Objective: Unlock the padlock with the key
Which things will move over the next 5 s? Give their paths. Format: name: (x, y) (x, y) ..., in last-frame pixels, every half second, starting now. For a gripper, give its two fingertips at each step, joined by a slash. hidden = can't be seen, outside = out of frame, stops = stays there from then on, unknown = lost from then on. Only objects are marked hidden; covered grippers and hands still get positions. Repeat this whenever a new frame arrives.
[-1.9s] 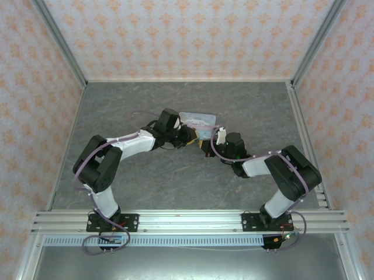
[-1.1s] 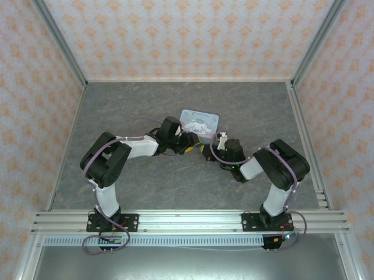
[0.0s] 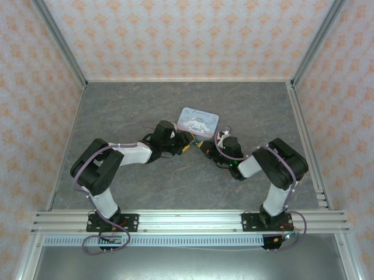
robot's left gripper: (189, 145)/(194, 139) (192, 145)/(196, 140) (193, 144)/(196, 141) stops
robot's right gripper: (199, 145)/(199, 145) (198, 144)/(198, 144) (197, 145)/(197, 145) (198, 143)/(200, 146) (208, 141)/(215, 142) (206, 152)/(216, 144) (206, 153)/(211, 145) (199, 148)/(203, 142) (198, 147)/(200, 143) (199, 143)/(199, 143) (199, 143)/(199, 143)

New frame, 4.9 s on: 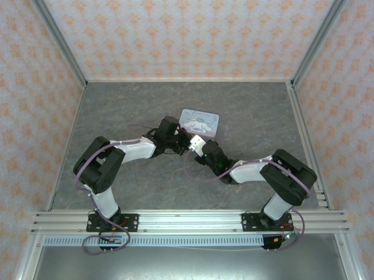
light blue cartoon tin box: (199, 126) (198, 127) (197, 127) (196, 128) (195, 128) (195, 128) (195, 128) (194, 128) (191, 128) stops
robot's left gripper: (196, 142)/(196, 142) (195, 142)/(195, 142) (191, 147)/(196, 140) (179, 141)/(188, 130) (166, 137)/(178, 126) (164, 135)/(177, 124) (165, 127)/(180, 118) (169, 132)/(183, 125) (166, 138)/(179, 131) stops
robot's right gripper: (199, 143)/(199, 143) (198, 143)/(199, 143) (197, 145)/(197, 145) (196, 146)/(196, 146) (197, 148)/(197, 148) (196, 150)/(196, 150) (197, 149)/(201, 154) (194, 141)/(200, 147) (202, 129)/(208, 134) (201, 140)/(207, 143) (195, 140)/(199, 143)

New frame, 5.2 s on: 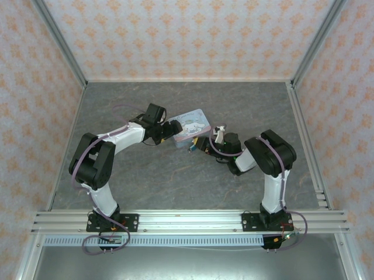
small teal padlock: (193, 146) (193, 146) (193, 145) (195, 144) (197, 142) (200, 141) (205, 139) (213, 150) (221, 167) (220, 174) (218, 174)
small silver key: (189, 151) (190, 152) (190, 152) (192, 150) (193, 148) (195, 146) (203, 144) (211, 155) (220, 173) (220, 180) (217, 180)
robot's left gripper: (166, 138)/(179, 131) (166, 138)/(179, 131) (166, 138)/(179, 131) (166, 138)/(179, 131) (165, 139)/(179, 132) (165, 140)/(178, 132) (154, 137)/(170, 129) (129, 127)/(148, 119) (120, 125)/(140, 116) (116, 128)/(136, 119) (116, 128)/(136, 119)
robot's right gripper: (194, 141)/(199, 143) (194, 141)/(196, 142) (195, 142)/(195, 142) (198, 142)/(198, 142) (199, 140)/(199, 140) (204, 138)/(204, 138) (209, 136)/(209, 136) (216, 141)/(216, 141) (223, 162)/(223, 163) (222, 169)/(222, 169) (219, 169)/(219, 169)

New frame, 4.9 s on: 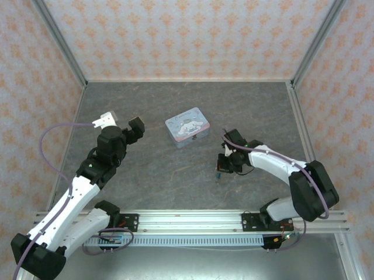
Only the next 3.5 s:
robot's left gripper: (116, 128)/(136, 119) (115, 129)/(136, 120) (103, 125)/(126, 118) (103, 132)/(127, 127) (107, 130)/(129, 127) (114, 133)/(135, 133) (112, 130)/(132, 128) (112, 130)/(132, 128)
robot's right gripper: (220, 169)/(220, 169) (218, 163)/(222, 164) (233, 137)/(247, 139) (250, 134)/(272, 138) (253, 132)/(273, 136) (251, 126)/(270, 130) stops

